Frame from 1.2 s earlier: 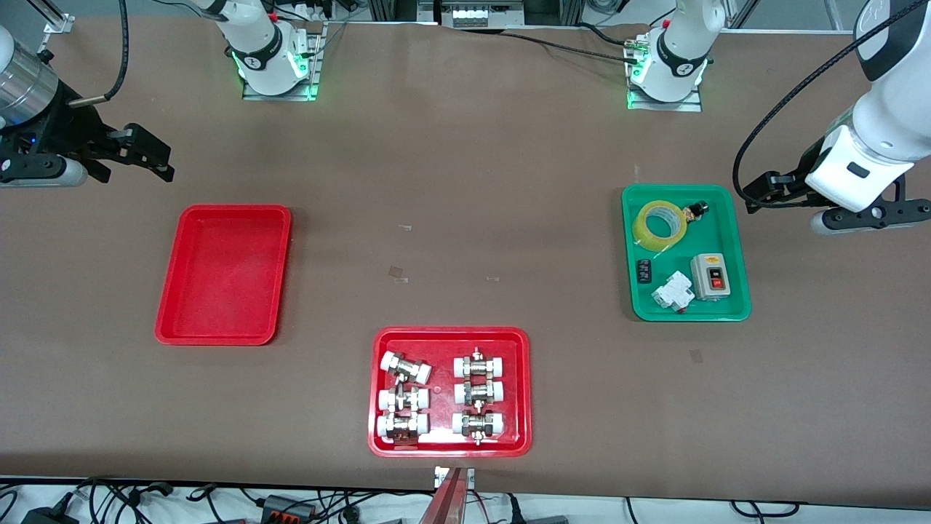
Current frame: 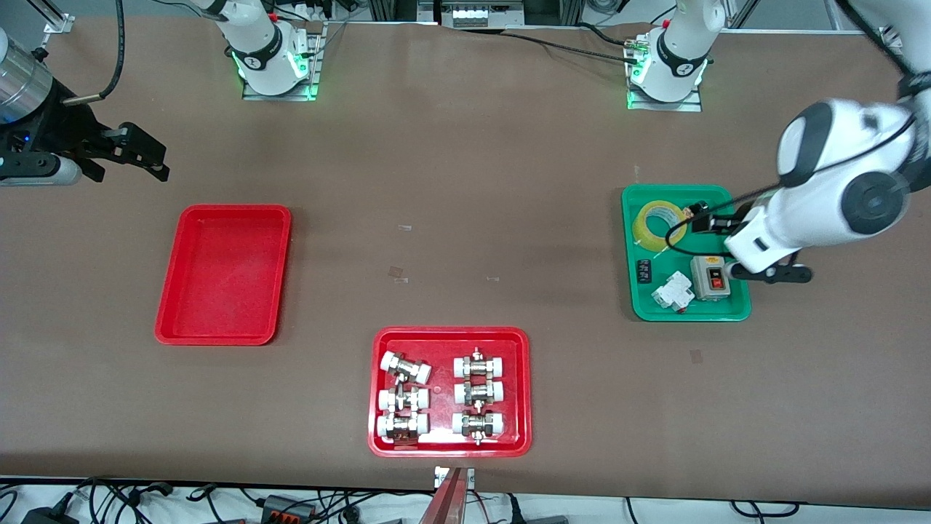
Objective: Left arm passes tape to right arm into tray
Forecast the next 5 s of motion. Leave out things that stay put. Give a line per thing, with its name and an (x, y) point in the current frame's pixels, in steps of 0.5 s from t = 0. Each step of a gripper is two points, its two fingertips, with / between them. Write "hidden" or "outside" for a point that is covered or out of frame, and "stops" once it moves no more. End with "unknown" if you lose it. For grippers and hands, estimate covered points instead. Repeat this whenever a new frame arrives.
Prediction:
yellow tape roll: (659, 226) (659, 226) (659, 226) (662, 218) (671, 198) (591, 209) (465, 238) (419, 247) (381, 254) (377, 258) (377, 261)
robot's left gripper: (697, 229)/(743, 231) (665, 223)/(703, 224) (660, 220)/(695, 220) (668, 219)/(681, 219) (694, 205)/(704, 206) (625, 173)/(636, 176) (479, 230)/(488, 229) (415, 244)/(422, 239) (390, 240)/(396, 234) stops
robot's right gripper: (104, 177)/(164, 176) (104, 176)/(164, 176) (105, 175)/(164, 174) (105, 175)/(164, 174) (105, 175)/(164, 174) (104, 175)/(163, 174) (111, 173)/(169, 172) (134, 170)/(188, 169) (214, 193)/(253, 182) (291, 245)/(322, 229) (338, 271)/(369, 256)

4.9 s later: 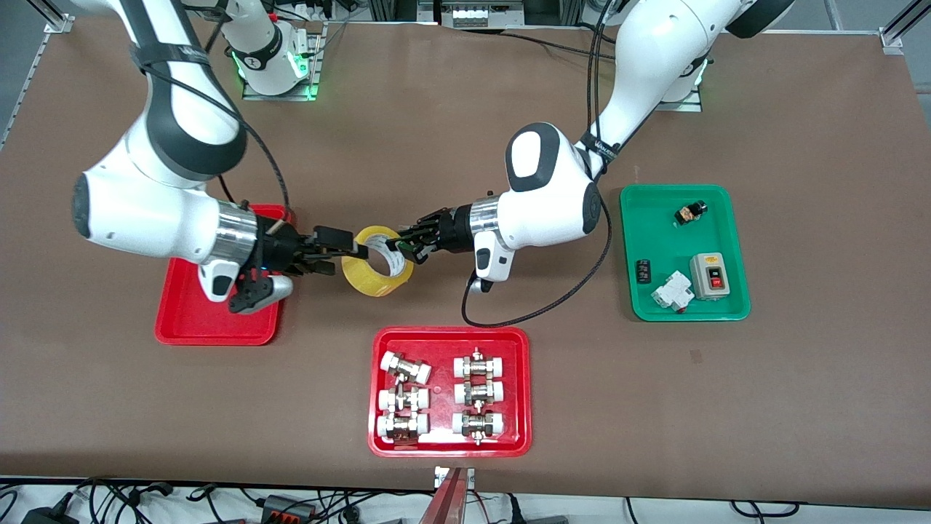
yellow tape roll: (377, 261) (377, 261) (377, 262) (343, 267) (272, 271) (244, 268) (238, 268) (236, 279) stops
robot's left gripper: (387, 245)/(392, 239) (387, 245)/(392, 238) (389, 249)/(397, 242) (478, 267)/(505, 243) (623, 226)/(666, 208) (705, 227)/(756, 214) (715, 219)/(768, 212) (734, 197)/(790, 195) stops
robot's right gripper: (334, 269)/(365, 254) (351, 273)/(372, 263) (353, 273)/(372, 264) (330, 280)/(348, 272) (241, 283)/(253, 274) (223, 278)/(232, 267) (213, 284)/(227, 266) (197, 294)/(221, 267) (149, 260)/(191, 240) (126, 186)/(181, 174) (99, 181)/(157, 178)

